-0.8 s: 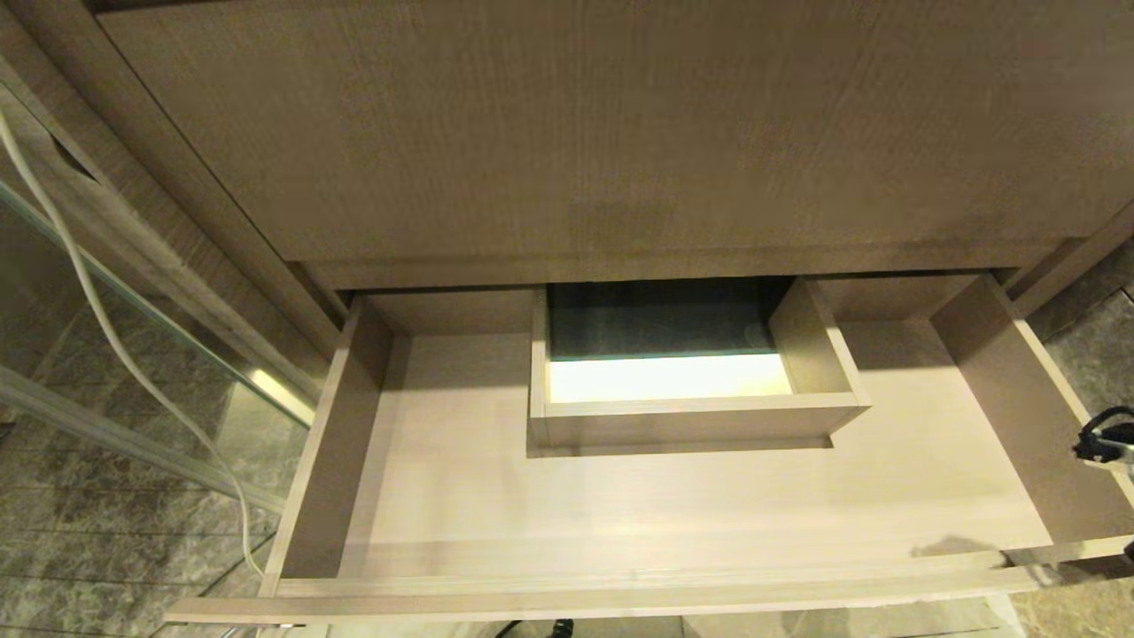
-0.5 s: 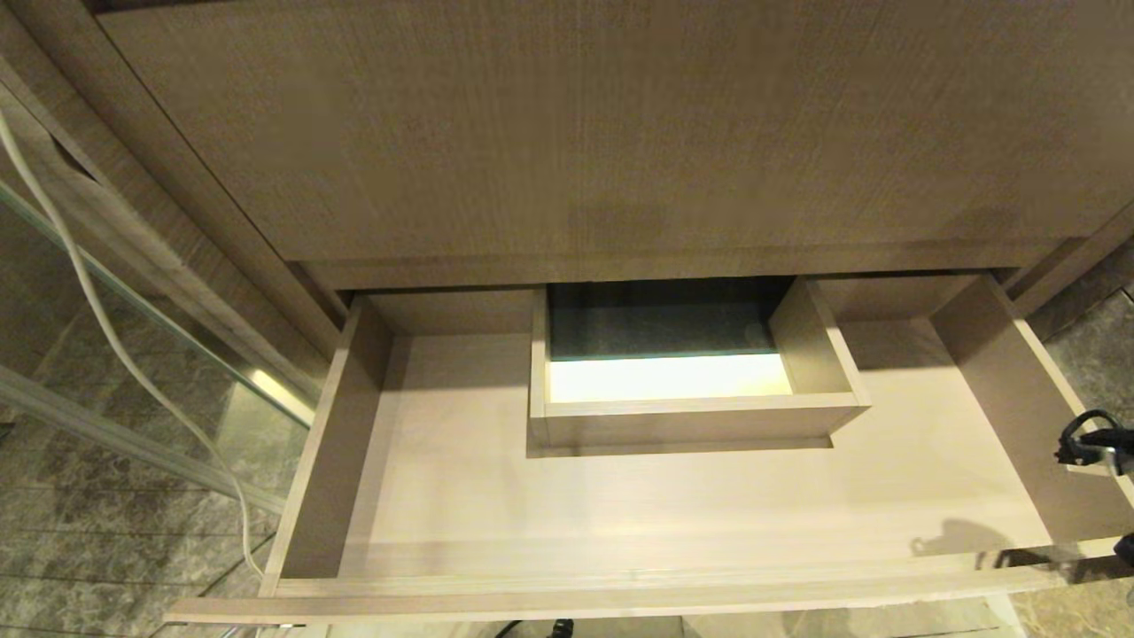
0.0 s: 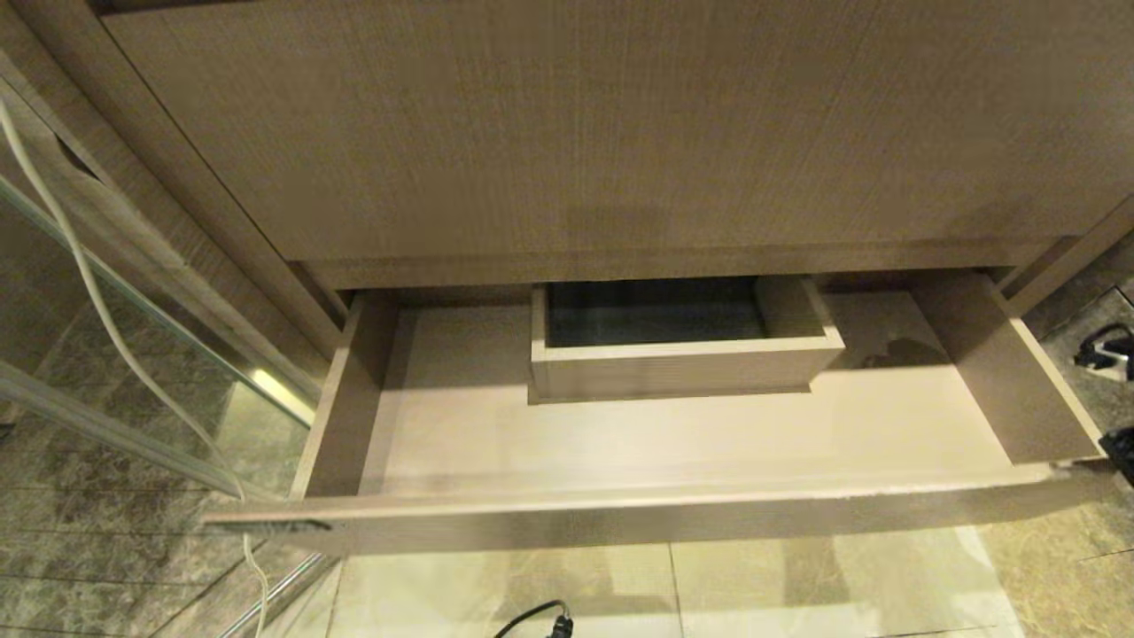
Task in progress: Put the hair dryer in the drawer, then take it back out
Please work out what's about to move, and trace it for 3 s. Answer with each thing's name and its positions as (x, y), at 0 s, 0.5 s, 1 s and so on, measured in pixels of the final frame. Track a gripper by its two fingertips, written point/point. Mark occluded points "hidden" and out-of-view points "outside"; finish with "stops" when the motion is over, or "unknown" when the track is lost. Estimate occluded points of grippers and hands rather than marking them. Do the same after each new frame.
light wooden drawer: (679, 409) (671, 322) (670, 303) stops
robot's right gripper: (1115, 477)/(1117, 476) (1095, 273)/(1098, 273) outside outside outside outside outside

